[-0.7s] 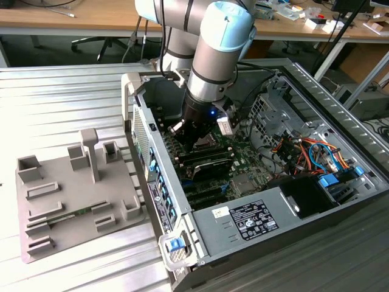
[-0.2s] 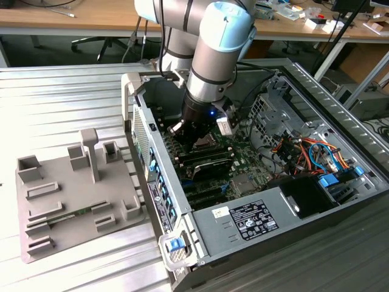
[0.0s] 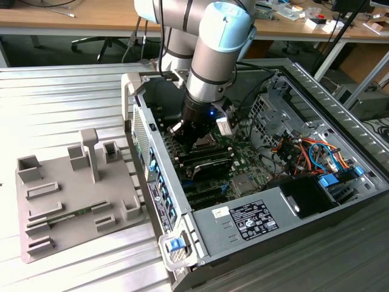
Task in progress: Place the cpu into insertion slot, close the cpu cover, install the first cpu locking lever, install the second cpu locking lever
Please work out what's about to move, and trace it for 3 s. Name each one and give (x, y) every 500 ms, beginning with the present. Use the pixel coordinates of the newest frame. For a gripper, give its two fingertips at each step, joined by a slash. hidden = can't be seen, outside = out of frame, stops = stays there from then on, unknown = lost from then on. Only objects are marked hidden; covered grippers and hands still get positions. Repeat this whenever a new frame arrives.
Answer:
gripper: (187, 149)/(186, 149) (186, 150)/(186, 150) (186, 150)/(186, 150) (186, 149)/(186, 150) (190, 148)/(190, 148) (198, 146)/(198, 146) (206, 145)/(206, 145)

